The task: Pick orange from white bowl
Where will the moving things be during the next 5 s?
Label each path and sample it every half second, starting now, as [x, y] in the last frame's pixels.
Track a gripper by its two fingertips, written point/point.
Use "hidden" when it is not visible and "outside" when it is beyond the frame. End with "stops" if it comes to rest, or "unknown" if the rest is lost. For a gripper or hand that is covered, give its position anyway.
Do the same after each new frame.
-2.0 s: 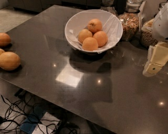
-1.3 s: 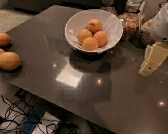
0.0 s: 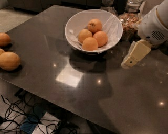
robot gripper: [124, 67]/[134, 26] [110, 63]/[127, 25] [102, 59]/[122, 24] [97, 56]/[118, 22] [91, 51]/[113, 21] [83, 46]/[107, 19] [77, 41]/[103, 19] [76, 40]/[103, 19] [74, 39]/[102, 20] [72, 37]/[102, 22] [72, 37]/[103, 25]

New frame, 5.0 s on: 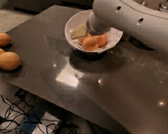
orange: [90, 44] [90, 44] [90, 44] [90, 44] [90, 44] [90, 44] [91, 44] [93, 43] [95, 42] [97, 40] [99, 35]
robot gripper: [72, 37]/[103, 25] [73, 38]/[104, 29] [75, 40]/[106, 33] [76, 42]/[105, 37] [77, 44]/[105, 41] [77, 45]/[104, 42] [80, 47]/[102, 43] [82, 45]/[102, 41] [85, 44]/[103, 39] [87, 42]/[104, 36] [90, 39]/[104, 31]

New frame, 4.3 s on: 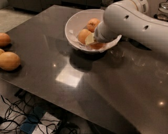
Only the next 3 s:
orange: [96, 41] [98, 37] [100, 32] [102, 28] [105, 25] [107, 30] [108, 35]
robot gripper: [86, 43]/[103, 37] [89, 40]/[104, 33] [91, 37]/[104, 28] [93, 34]/[104, 24] [97, 34]/[105, 21] [102, 40]/[107, 25] [104, 45]/[107, 29]

